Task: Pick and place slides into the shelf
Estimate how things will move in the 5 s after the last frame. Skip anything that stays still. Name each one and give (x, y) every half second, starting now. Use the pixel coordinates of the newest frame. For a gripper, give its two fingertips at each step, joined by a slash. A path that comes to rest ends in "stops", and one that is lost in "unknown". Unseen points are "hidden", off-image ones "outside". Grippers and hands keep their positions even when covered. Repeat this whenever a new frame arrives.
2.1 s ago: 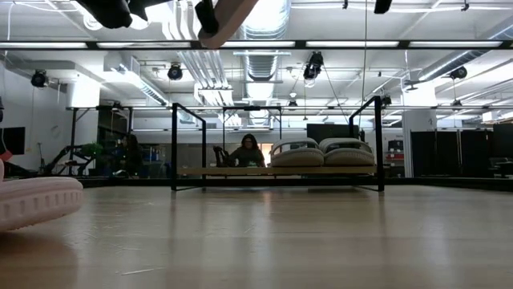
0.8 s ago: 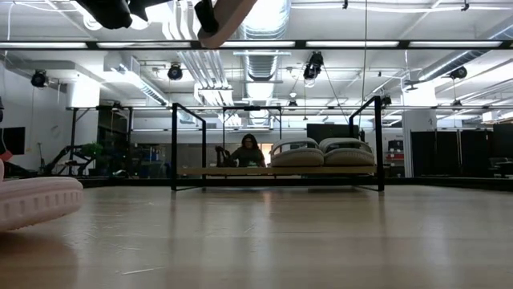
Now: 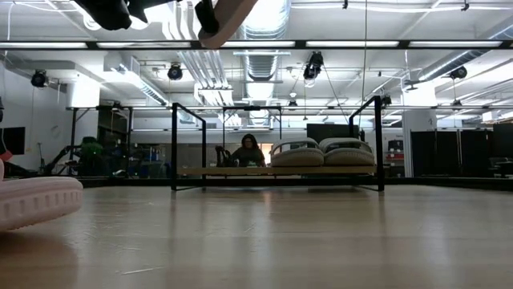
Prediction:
pink slide sandal: (234, 5) (232, 3) (232, 3) (232, 3) (232, 5) (232, 5) (233, 2) (247, 5) (257, 8) (262, 9) (265, 14)
robot's right gripper: outside outside outside outside outside outside outside outside outside outside (292, 7)/(292, 10)

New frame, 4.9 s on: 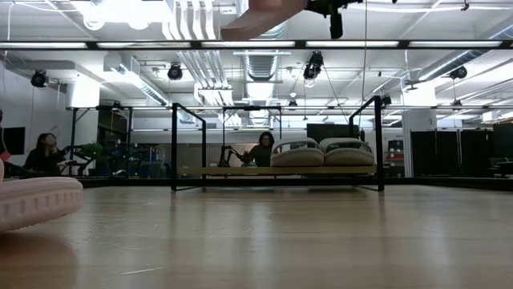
pink slide sandal: (266, 11) (259, 24) (252, 26) (248, 23) (246, 21) (245, 21) (243, 19) (241, 17) (239, 14) stops
robot's left gripper: outside outside outside outside outside/(236, 7) outside/(236, 7) outside/(235, 7) outside/(234, 5) outside/(239, 4) outside outside
robot's right gripper: (293, 2)/(293, 4) (284, 24)/(284, 26) (278, 31)/(278, 34) (274, 33)/(274, 36) (273, 32)/(273, 34) (270, 25)/(270, 28) (267, 14)/(267, 17) (267, 17)/(267, 20) (267, 16)/(267, 19) (266, 12)/(266, 15) (267, 13)/(267, 19)

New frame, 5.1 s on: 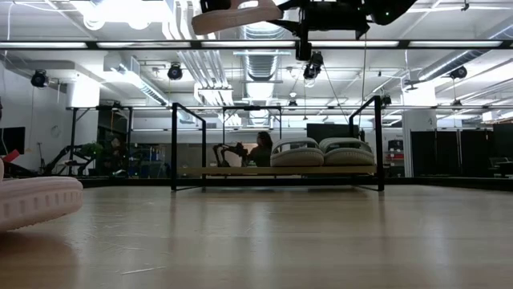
pink slide sandal: (237, 13) (233, 14) (229, 15) (225, 14) (226, 6) stops
robot's right gripper: (267, 12)/(267, 19) (268, 6)/(267, 17) (271, 7)/(270, 26) outside/(277, 13) outside outside outside outside/(270, 10) outside/(264, 22) outside/(247, 33) (234, 1)/(238, 35)

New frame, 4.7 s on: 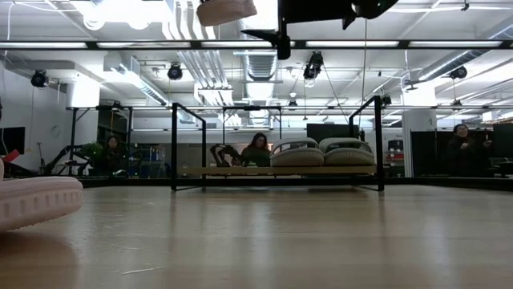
pink slide sandal: (226, 6) (226, 9) (227, 14) (229, 13) (235, 19) (239, 23) (242, 20) (242, 13) stops
robot's left gripper: outside outside outside outside outside outside outside/(229, 6) outside/(229, 9) outside/(222, 16) stops
robot's right gripper: outside/(242, 29) (236, 6)/(240, 33) (238, 13)/(239, 19) (238, 11)/(239, 17) (243, 19)/(244, 24) (248, 26)/(249, 30) (251, 19)/(251, 23) (250, 18)/(251, 22) (249, 14)/(250, 18) (249, 15)/(249, 19) (252, 19)/(252, 24)

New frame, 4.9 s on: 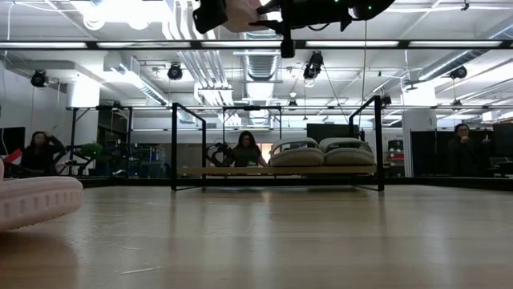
pink slide sandal: (243, 13) (244, 18) (245, 22) (245, 22) (246, 24) (246, 30) (245, 36) (243, 41) (238, 41) (236, 39) (235, 37)
robot's left gripper: (218, 3)/(223, 20) outside outside (152, 35)/(152, 27) (163, 38)/(163, 41) (191, 32)/(195, 47) (203, 31)/(208, 49) (204, 27)/(210, 44) (211, 22)/(218, 40) (217, 32)/(222, 50) (221, 32)/(224, 40)
robot's right gripper: (250, 17)/(251, 21) (256, 24)/(257, 28) (256, 24)/(257, 28) (256, 25)/(257, 28) (257, 27)/(257, 31) (260, 36)/(261, 40) (259, 35)/(259, 39) (253, 43)/(254, 47) (250, 41)/(251, 45) (245, 39)/(246, 44) (244, 39)/(245, 43)

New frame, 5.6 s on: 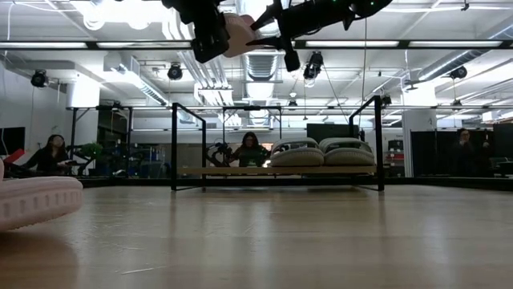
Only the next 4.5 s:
pink slide sandal: (236, 35) (239, 36) (239, 35) (232, 36) (233, 53) (237, 74) (233, 94) (223, 113) (222, 138) (210, 150)
robot's left gripper: (223, 32)/(224, 35) (224, 27)/(225, 31) (223, 27)/(224, 30) (219, 30)/(220, 33) (211, 27)/(212, 31) (222, 62)/(222, 66) (228, 97)/(228, 101) (209, 114)/(209, 118) (206, 134)/(206, 138) (196, 144)/(196, 147)
robot's right gripper: (244, 35)/(246, 42) (246, 34)/(250, 48) (245, 31)/(250, 49) (243, 24)/(251, 51) (283, 0)/(289, 25) outside/(299, 23) stops

